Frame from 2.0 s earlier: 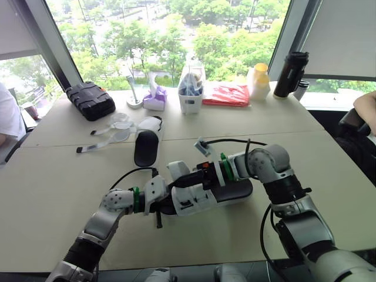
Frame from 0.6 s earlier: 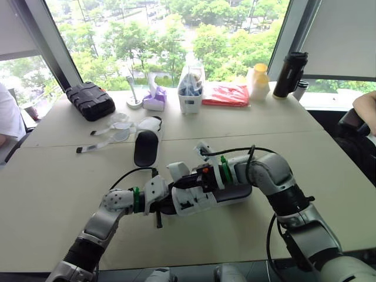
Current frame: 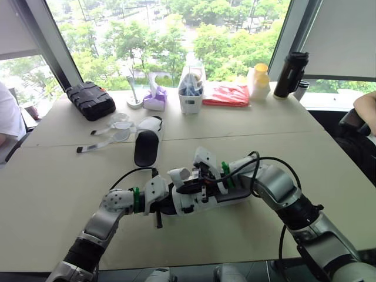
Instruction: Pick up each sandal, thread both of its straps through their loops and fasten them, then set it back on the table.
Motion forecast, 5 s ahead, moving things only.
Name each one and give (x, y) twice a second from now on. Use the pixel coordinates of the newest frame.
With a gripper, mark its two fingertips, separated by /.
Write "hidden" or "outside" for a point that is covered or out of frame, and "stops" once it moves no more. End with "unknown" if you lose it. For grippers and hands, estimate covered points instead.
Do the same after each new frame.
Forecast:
right gripper: (176, 189)/(176, 191) (182, 210)/(182, 212) (207, 195)/(214, 229) (202, 210)/(203, 239) (197, 207)/(195, 235) (194, 206)/(189, 233) (191, 208)/(185, 231) (189, 224)/(187, 231) (200, 252)/(200, 256) (201, 239)/(200, 245) (193, 200)/(192, 209)

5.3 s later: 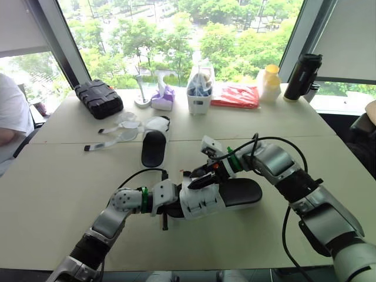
white sandal with black footbed: (211, 199) (211, 199) (211, 199) (211, 199) (211, 198) (210, 197) (208, 197) (207, 198) (204, 198) stops
white sandal with black footbed: (154, 142) (154, 143) (154, 143) (154, 143) (154, 143) (152, 143) (151, 144) (150, 145) (144, 145) (140, 143) (140, 140)
left gripper: (192, 205)/(192, 208) (191, 205)/(191, 208) (191, 205)/(191, 208) (191, 206)/(191, 209) (191, 206)/(191, 208) (190, 205)/(190, 208) (189, 205)/(189, 208) (188, 206)/(188, 209) (184, 206)/(184, 209) (170, 201)/(170, 204) (153, 194)/(153, 196)
right gripper: (189, 176)/(187, 187) (186, 176)/(184, 186) (184, 177)/(182, 185) (181, 177)/(179, 183) (178, 174)/(178, 176) (177, 165)/(178, 168) (177, 169)/(178, 171) (181, 171)/(180, 176) (204, 155)/(201, 173) (209, 155)/(211, 180) (195, 172)/(202, 194)

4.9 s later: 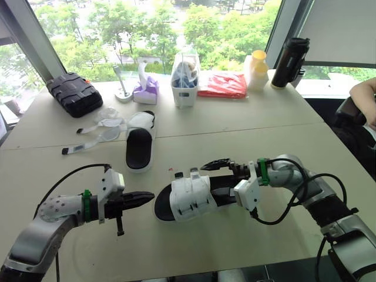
white sandal with black footbed: (201, 199) (201, 197) (213, 177) (225, 157) (234, 140) (234, 140) (234, 140) (236, 140) (237, 141) stops
white sandal with black footbed: (140, 140) (139, 140) (138, 140) (136, 140) (135, 139) (135, 140) (135, 140) (137, 139) (138, 139) (142, 142) (155, 156)
left gripper: (154, 194)/(154, 197) (150, 192)/(150, 193) (150, 191)/(150, 193) (150, 190)/(150, 192) (149, 187)/(149, 189) (144, 172)/(145, 174) (139, 157)/(141, 160) (142, 143)/(143, 148) (144, 129)/(145, 135) (149, 121)/(149, 129) (165, 137)/(162, 146)
right gripper: (200, 169)/(207, 193) (174, 186)/(181, 197) (193, 162)/(198, 172) (212, 138)/(215, 148) (227, 120)/(228, 130) (227, 124)/(222, 142) (227, 129)/(217, 153) (221, 132)/(211, 156) (216, 135)/(205, 158) (212, 138)/(201, 159) (217, 136)/(207, 157)

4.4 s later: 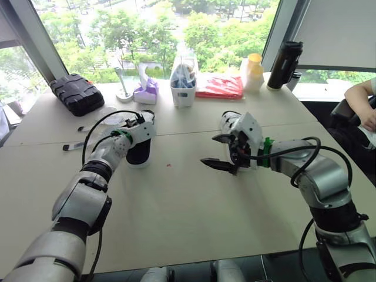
white sandal with black footbed: (140, 139) (153, 153) (162, 167) (161, 179) (159, 191) (157, 201) (154, 202) (154, 202) (154, 202) (155, 201) (159, 200)
left gripper: (146, 118)/(147, 126) (162, 134)/(159, 143) (173, 148)/(168, 159) (164, 156)/(160, 173) (156, 164)/(152, 186) (145, 170)/(143, 195) (127, 167)/(133, 186) (130, 160)/(139, 173) (128, 165)/(138, 176) (130, 164)/(142, 171) (141, 156)/(150, 158)
right gripper: (211, 138)/(200, 160) (216, 136)/(206, 158) (220, 135)/(210, 157) (218, 137)/(209, 159) (217, 139)/(208, 162) (213, 143)/(205, 165) (200, 157)/(197, 171) (194, 196)/(194, 198) (186, 195)/(186, 198) (183, 195)/(183, 198) (186, 196)/(186, 199)

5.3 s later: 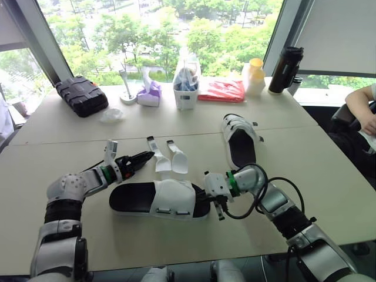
white sandal with black footbed: (240, 143) (238, 143) (232, 143) stops
white sandal with black footbed: (161, 199) (164, 199) (159, 200) (159, 203) (159, 205) stops
left gripper: (150, 152)/(154, 153) (157, 157)/(164, 148) (159, 164)/(165, 164) (157, 169)/(162, 169) (155, 172)/(160, 172) (155, 171)/(160, 169) (150, 168)/(156, 159) (156, 162)/(166, 147) (159, 150)/(161, 147) (170, 158)/(172, 156) (173, 222)/(175, 221)
right gripper: (187, 197)/(187, 200) (188, 202)/(188, 204) (184, 199)/(184, 201) (184, 199)/(184, 202) (184, 200)/(184, 203) (182, 201)/(182, 203) stops

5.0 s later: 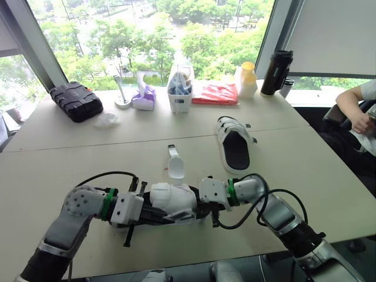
left gripper: (173, 222)/(175, 221) (158, 259)/(169, 240) (140, 274)/(151, 258) (155, 237)/(165, 253) (173, 253)/(175, 253) (161, 203)/(163, 203) (174, 188)/(176, 187) (180, 201)/(182, 200) (179, 192)/(181, 192) (179, 196)/(181, 196) (179, 198)/(181, 198)

